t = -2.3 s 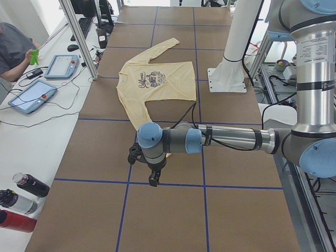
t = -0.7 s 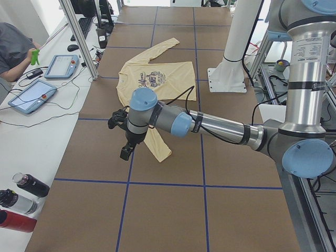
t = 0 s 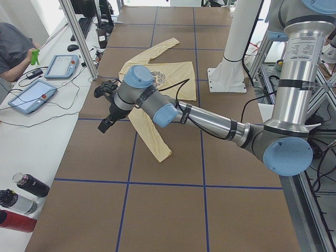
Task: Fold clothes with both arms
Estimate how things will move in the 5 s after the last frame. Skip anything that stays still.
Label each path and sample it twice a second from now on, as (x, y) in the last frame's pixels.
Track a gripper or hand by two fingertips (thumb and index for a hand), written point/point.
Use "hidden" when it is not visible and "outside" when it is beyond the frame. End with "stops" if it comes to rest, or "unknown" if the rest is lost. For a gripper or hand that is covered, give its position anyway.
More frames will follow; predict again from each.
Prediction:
robot's right gripper: (167, 2)/outside (163, 13)/(162, 10) (164, 27)/(164, 24) (170, 35)/(170, 31) (172, 38)/(172, 35) (173, 39)/(172, 36) (173, 39)/(173, 37) (173, 39)/(173, 38) (173, 38)/(173, 38) (168, 35)/(168, 35) (154, 38)/(154, 37)

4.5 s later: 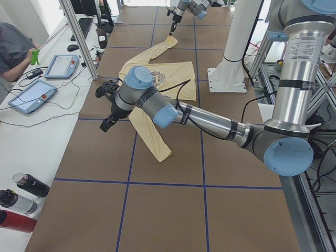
hand on the left: (32, 50)/(35, 51) (32, 50)/(35, 51) (32, 50)/(35, 51) (32, 50)/(35, 51) (32, 50)/(35, 51) (32, 50)/(35, 51) (32, 50)/(35, 51) (32, 50)/(35, 51) (32, 50)/(35, 51) (41, 51)/(45, 52) (53, 53)/(58, 53)
robot's left gripper: (105, 130)/(119, 118) (105, 130)/(119, 119) (105, 131)/(119, 119) (105, 131)/(119, 119) (105, 132)/(119, 120) (105, 134)/(118, 121) (105, 133)/(119, 121) (105, 133)/(119, 120) (108, 128)/(122, 116) (118, 128)/(129, 116) (133, 136)/(142, 123)
robot's right gripper: (167, 35)/(167, 35) (153, 38)/(153, 38) (143, 42)/(143, 42) (133, 55)/(133, 55) (132, 74)/(133, 74) (136, 85)/(136, 85) (135, 87)/(136, 86) (131, 85)/(134, 80) (125, 70)/(130, 63) (128, 53)/(131, 46) (145, 36)/(144, 29)

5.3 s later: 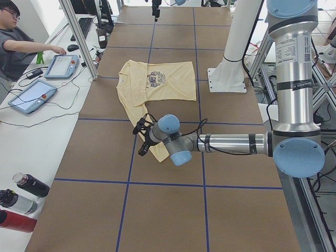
hand on the left: (61, 54)/(66, 53) (39, 35)/(42, 37) (38, 45)/(42, 47) stops
robot's left gripper: (140, 150)/(147, 137) (146, 159)/(153, 146) (151, 160)/(156, 151) (153, 162)/(157, 154) (156, 164)/(159, 155) (157, 162)/(159, 155) (157, 163)/(160, 156) (159, 163)/(161, 156) (159, 162)/(161, 157) (160, 161)/(161, 158) (162, 155)/(162, 155)
robot's right gripper: (155, 23)/(153, 17) (162, 13)/(159, 8) stops

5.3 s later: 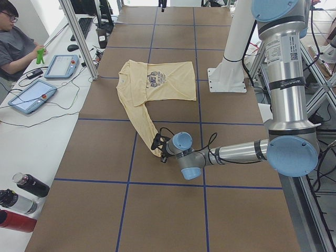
yellow long-sleeve shirt: (150, 90) (151, 89) (151, 87) (152, 85) (152, 84) stops
robot's left gripper: (160, 147)/(160, 147) (144, 115)/(144, 115) (137, 80)/(137, 80) (139, 59)/(139, 59) (139, 50)/(139, 49) (140, 51)/(140, 51) (139, 51)/(139, 51) (140, 54)/(140, 48) (144, 57)/(144, 48) (156, 69)/(158, 59) (165, 84)/(168, 73)
robot's right gripper: (163, 12)/(160, 8) (163, 12)/(160, 8) (163, 13)/(160, 8) (163, 13)/(160, 8) (163, 13)/(160, 8) (163, 13)/(160, 8) (162, 13)/(160, 9) (162, 13)/(159, 9) (161, 13)/(159, 9) (162, 18)/(161, 14) (170, 32)/(170, 28)

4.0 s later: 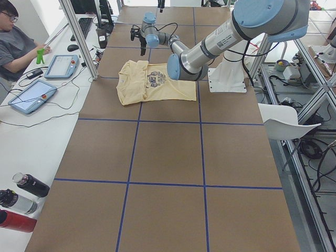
robot's left gripper: (143, 57)/(144, 47) (155, 68)/(158, 58) (164, 83)/(168, 72) (175, 94)/(177, 83) (186, 99)/(186, 88) (191, 100)/(190, 93) (193, 100)/(193, 94) (194, 101)/(194, 96) (195, 100)/(195, 97) (195, 98)/(195, 98) (195, 96)/(195, 96)
robot's right gripper: (161, 13)/(159, 8) (162, 17)/(161, 14) (169, 31)/(169, 27) (180, 44)/(180, 39) (185, 48)/(186, 43) (185, 48)/(187, 44) (186, 49)/(187, 44) (186, 49)/(187, 44) (186, 49)/(187, 45) (186, 49)/(187, 45) (187, 56)/(189, 51)

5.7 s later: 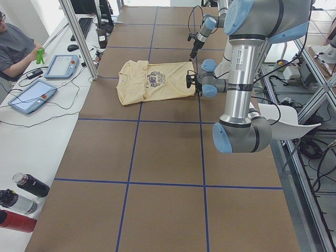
yellow long-sleeve shirt: (154, 81) (154, 81) (154, 81) (154, 81) (154, 81) (154, 81) (154, 79) (165, 77) (173, 77) (175, 79) (172, 80)
robot's left gripper: (195, 94)/(195, 94) (196, 94)/(195, 94) (196, 94)/(195, 94) (196, 94)/(196, 94) (196, 94)/(196, 94) (196, 94)/(196, 93) (197, 88)/(197, 88) (204, 77)/(204, 77) (219, 67)/(219, 67) (205, 71)/(205, 70) (183, 76)/(183, 75)
robot's right gripper: (190, 61)/(191, 57) (190, 62)/(191, 59) (190, 63)/(191, 59) (191, 63)/(191, 60) (191, 64)/(191, 62) (191, 63)/(191, 62) (189, 59)/(189, 59) (199, 48)/(199, 48) (211, 38)/(211, 38) (195, 45)/(195, 45) (178, 45)/(178, 44)

